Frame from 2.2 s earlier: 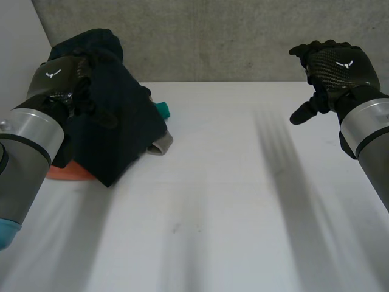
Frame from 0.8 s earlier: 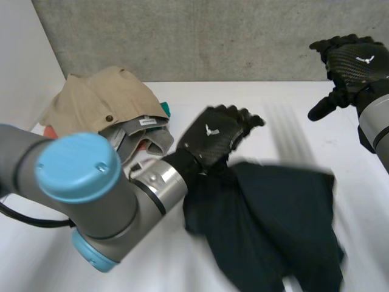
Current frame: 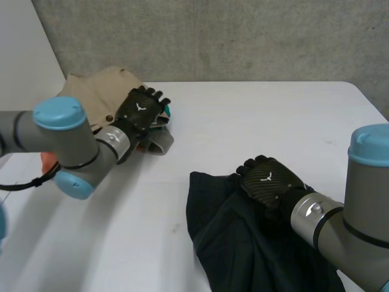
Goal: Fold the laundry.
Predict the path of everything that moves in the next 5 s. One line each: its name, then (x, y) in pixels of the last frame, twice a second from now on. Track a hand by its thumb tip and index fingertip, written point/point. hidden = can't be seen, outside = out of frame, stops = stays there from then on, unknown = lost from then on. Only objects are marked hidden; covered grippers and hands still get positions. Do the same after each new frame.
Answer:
dark navy shorts: (263, 236) (263, 236) (263, 236) (263, 236) (267, 235) (238, 209) (198, 175) (198, 175) (197, 175) (201, 150) (202, 128)
tan shorts: (102, 108) (87, 102) (74, 107) (64, 111) stops
grey garment: (143, 136) (126, 129) (114, 132) (103, 135) (103, 135) hidden hidden hidden (103, 135) stops
orange garment: (84, 151) (72, 152) (55, 154) (41, 156) (41, 156) (41, 156) (41, 156) (41, 156) (41, 156) hidden (41, 156)
green garment: (160, 111) (142, 107) hidden hidden hidden hidden hidden hidden hidden hidden hidden
left robot hand: (148, 145)/(168, 101) (135, 137)/(143, 109) (125, 131)/(133, 91) (130, 142)/(139, 94) (198, 218)/(214, 183) (187, 187)/(202, 148) (152, 122)/(163, 75) (138, 173)/(148, 128) (155, 214)/(162, 172) (160, 144)/(169, 120) (143, 73)/(149, 52)
right robot hand: (263, 224)/(231, 178) (261, 220)/(238, 175) (261, 214)/(234, 165) (265, 209)/(235, 159) (281, 205)/(255, 168) (261, 188)/(240, 148) (230, 167)/(213, 119) (275, 223)/(245, 171) (255, 216)/(241, 190) (283, 149)/(268, 122) (302, 75)/(286, 46)

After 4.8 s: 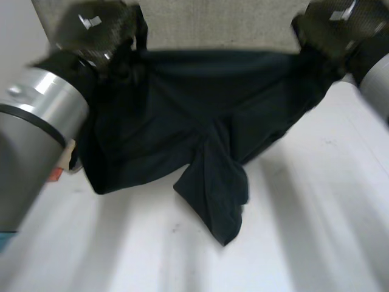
dark navy shorts: (198, 119) (208, 142) (194, 153) (196, 154) (201, 158) (207, 160) (213, 161) (216, 161) (218, 162) (234, 160) (234, 109)
left robot hand: (137, 72)/(143, 49) (152, 76)/(159, 58) (158, 123)/(170, 69) (185, 205)/(207, 161) (151, 177)/(161, 127) (166, 175)/(174, 132) (214, 192)/(226, 164) (219, 198)/(232, 174) (225, 204)/(237, 184) (168, 159)/(177, 138) (135, 70)/(142, 49)
right robot hand: (316, 70)/(298, 40) (282, 82)/(269, 56) (264, 136)/(248, 85) (260, 209)/(248, 168) (276, 204)/(262, 173) (277, 182)/(263, 156) (267, 149)/(255, 123) (274, 144)/(262, 120) (281, 139)/(269, 117) (307, 132)/(292, 111) (306, 68)/(294, 47)

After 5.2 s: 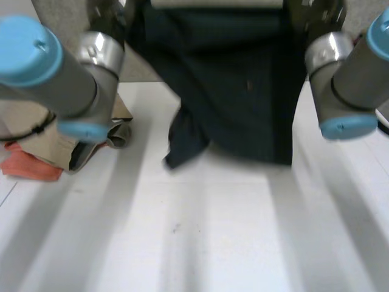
dark navy shorts: (228, 76) (224, 115) (219, 154) (218, 170) (215, 165) (238, 136) (244, 130) (237, 130) (230, 128) (232, 132) (231, 146)
left robot hand: (132, 27)/(140, 6) (136, 75)/(144, 44) (140, 123)/(147, 81) (147, 154)/(156, 116) (154, 158)/(166, 126) (127, 111)/(139, 89) (140, 82)/(147, 64) (142, 112)/(150, 92) (138, 154)/(148, 131) (143, 141)/(153, 117) (134, 170)/(148, 145)
right robot hand: (298, 27)/(289, 6) (292, 77)/(282, 44) (287, 127)/(276, 81) (286, 160)/(273, 123) (283, 155)/(272, 130) (317, 112)/(301, 89) (306, 96)/(295, 76) (296, 129)/(286, 107) (291, 172)/(279, 146) (281, 191)/(271, 157) (293, 194)/(281, 166)

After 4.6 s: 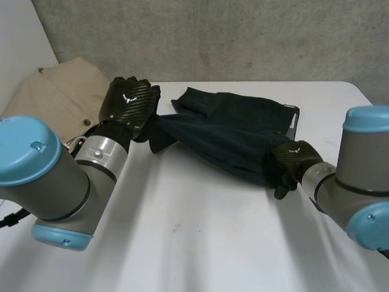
dark navy shorts: (232, 133) (231, 150) (231, 168) (237, 147) (226, 78) (214, 133) (214, 175) (214, 193) (214, 197) stops
left robot hand: (143, 138)/(154, 114) (132, 178)/(146, 153) (129, 206)/(146, 180) (149, 130)/(159, 111) (140, 72)/(146, 50) (133, 187)/(149, 159) (135, 214)/(154, 186) (148, 178)/(165, 147) (164, 167)/(178, 140) (173, 155)/(187, 135) (184, 167)/(196, 148)
right robot hand: (279, 195)/(270, 159) (296, 194)/(284, 167) (310, 192)/(294, 172) (321, 130)/(306, 112) (308, 66)/(301, 47) (291, 161)/(279, 139) (298, 209)/(282, 188) (302, 221)/(285, 199) (305, 224)/(288, 201) (306, 224)/(289, 201) (306, 226)/(288, 204)

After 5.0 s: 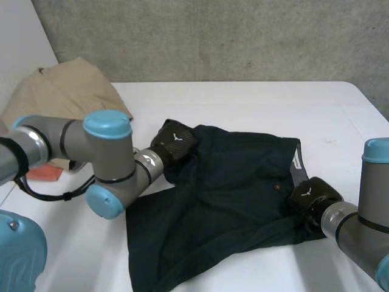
dark navy shorts: (213, 197) (213, 197) (213, 196) (212, 195) (211, 195) (212, 193) (213, 192) (219, 207) (228, 195) (232, 179) (230, 176)
left robot hand: (184, 167)/(196, 148) (141, 156)/(158, 123) (145, 153)/(160, 123) (148, 150)/(161, 122) (145, 159)/(161, 128) (139, 194)/(161, 155) (158, 248)/(176, 215) (165, 281)/(179, 258) (165, 209)/(179, 182) (176, 151)/(191, 108) (175, 163)/(189, 115)
right robot hand: (306, 226)/(288, 204) (306, 228)/(289, 205) (306, 228)/(289, 205) (306, 229)/(289, 205) (306, 229)/(289, 205) (309, 218)/(293, 194) (312, 210)/(296, 184) (322, 233)/(304, 209) (314, 199)/(298, 176) (300, 157)/(288, 120) (300, 189)/(288, 141)

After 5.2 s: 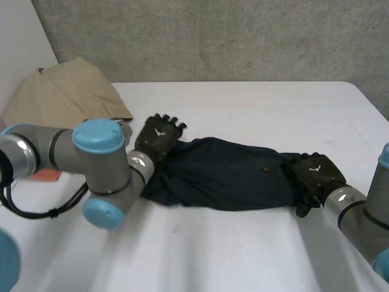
dark navy shorts: (229, 174) (223, 169) (223, 172) (228, 172) (235, 177) (231, 180) (231, 181) (230, 182) (227, 181) (253, 166) (326, 134)
left robot hand: (170, 173)/(183, 127) (154, 168)/(173, 122) (151, 178)/(173, 127) (146, 172)/(167, 118) (166, 156)/(189, 98) (205, 158)/(224, 104) (207, 185)/(222, 141) (203, 183)/(228, 132) (204, 195)/(239, 135) (214, 190)/(253, 129) (238, 187)/(283, 122)
right robot hand: (301, 214)/(289, 165) (310, 202)/(294, 156) (316, 194)/(298, 156) (279, 180)/(269, 155) (243, 161)/(232, 124) (264, 168)/(253, 112) (264, 190)/(255, 143) (271, 199)/(264, 147) (269, 208)/(267, 164) (286, 184)/(282, 158) (352, 145)/(350, 124)

